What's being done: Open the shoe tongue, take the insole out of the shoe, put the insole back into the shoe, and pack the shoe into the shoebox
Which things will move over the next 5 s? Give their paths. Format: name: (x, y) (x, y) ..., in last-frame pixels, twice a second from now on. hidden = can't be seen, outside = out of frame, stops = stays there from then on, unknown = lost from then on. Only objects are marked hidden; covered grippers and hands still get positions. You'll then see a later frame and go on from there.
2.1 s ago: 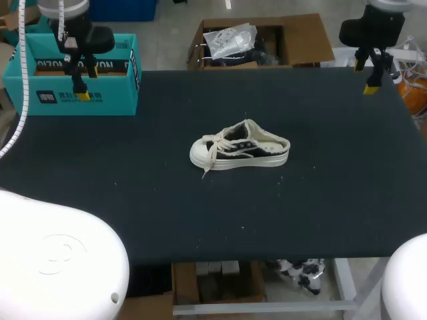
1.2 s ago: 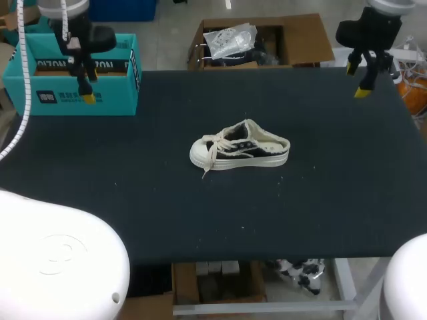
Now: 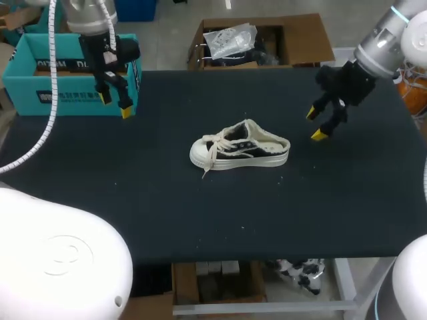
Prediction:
robot's left gripper: (117, 104) (154, 114) (176, 119) (186, 120) (191, 121) (207, 122) (228, 122) (236, 120) (240, 121) (242, 123) (229, 118)
robot's right gripper: (315, 125) (300, 140) (289, 147) (281, 151) (276, 152) stops

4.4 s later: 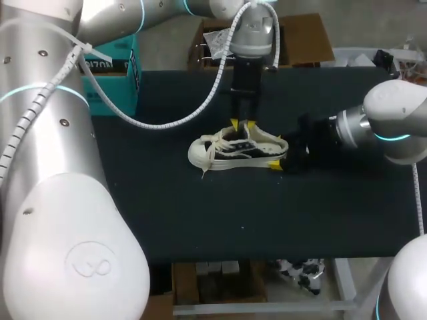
robot's left gripper: (242, 124) (234, 119) (203, 127) (195, 134) (207, 110) (215, 109) (219, 111) (233, 129) (239, 131) (237, 148) (240, 155)

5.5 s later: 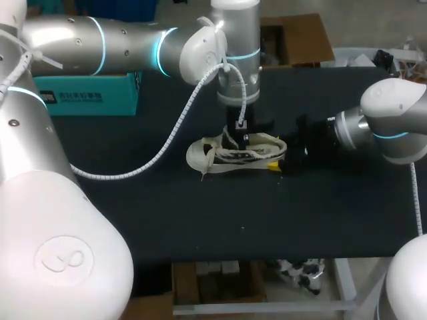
blue and white insole: (238, 153) (238, 153) (238, 153) (239, 152) (239, 151) (240, 149) (240, 148) (245, 148) (250, 148) (254, 147) (255, 147)
robot's left gripper: (242, 158) (242, 157) (242, 155) (244, 151) (244, 150) (252, 142) (248, 136) (247, 129) (260, 135) (268, 146) (272, 142)

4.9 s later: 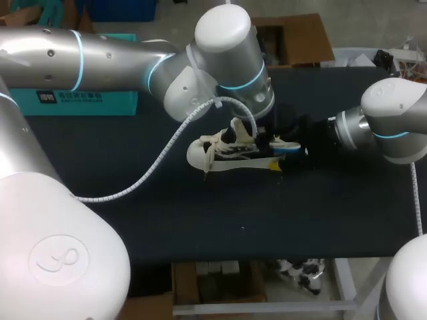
blue and white insole: (255, 147) (256, 143) (265, 135) (273, 126) (283, 115) (292, 102) (279, 95) (249, 84) (210, 84) (172, 99) (149, 112)
robot's left gripper: (272, 143) (274, 138) (273, 128) (279, 116) (283, 101) (289, 84) (276, 79) (240, 66) (194, 67) (148, 88) (128, 99)
robot's right gripper: (274, 154) (274, 154) (274, 154) (274, 154) (275, 154) (291, 154) (305, 144) (302, 126) (285, 115) (263, 119) (255, 121)

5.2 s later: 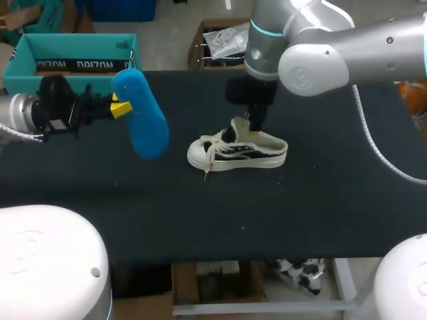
black and white canvas shoe: (237, 147) (237, 148) (238, 149) (239, 150) (241, 151) (246, 154) stops
blue and white insole: (142, 115) (138, 115) (151, 99) (168, 81) (182, 66) (184, 68) (192, 73) (200, 85) (206, 103) (213, 113) (216, 115)
robot's left gripper: (123, 102) (118, 104) (135, 95) (154, 66) (168, 49) (167, 53) (172, 54) (182, 58) (191, 86) (195, 93) (198, 95)
robot's right gripper: (253, 124) (249, 127) (250, 129) (250, 129) (253, 136) (261, 141) (278, 139) (281, 139) (285, 144) (295, 150) (299, 153)

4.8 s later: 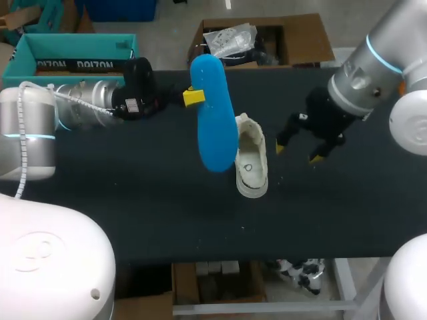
blue and white insole: (216, 114) (216, 115) (215, 115) (215, 115) (215, 115) (215, 115) (215, 115) (221, 119) (236, 129) (249, 136) (254, 138)
robot's left gripper: (198, 93) (198, 95) (198, 95) (197, 95) (197, 95) (197, 95) (197, 95) (200, 98) (223, 116) (236, 125) (238, 128)
robot's right gripper: (299, 153) (293, 158) (293, 158) (278, 151) (279, 150) (278, 161) (282, 167) (276, 168) (274, 166) (268, 164) (268, 166)

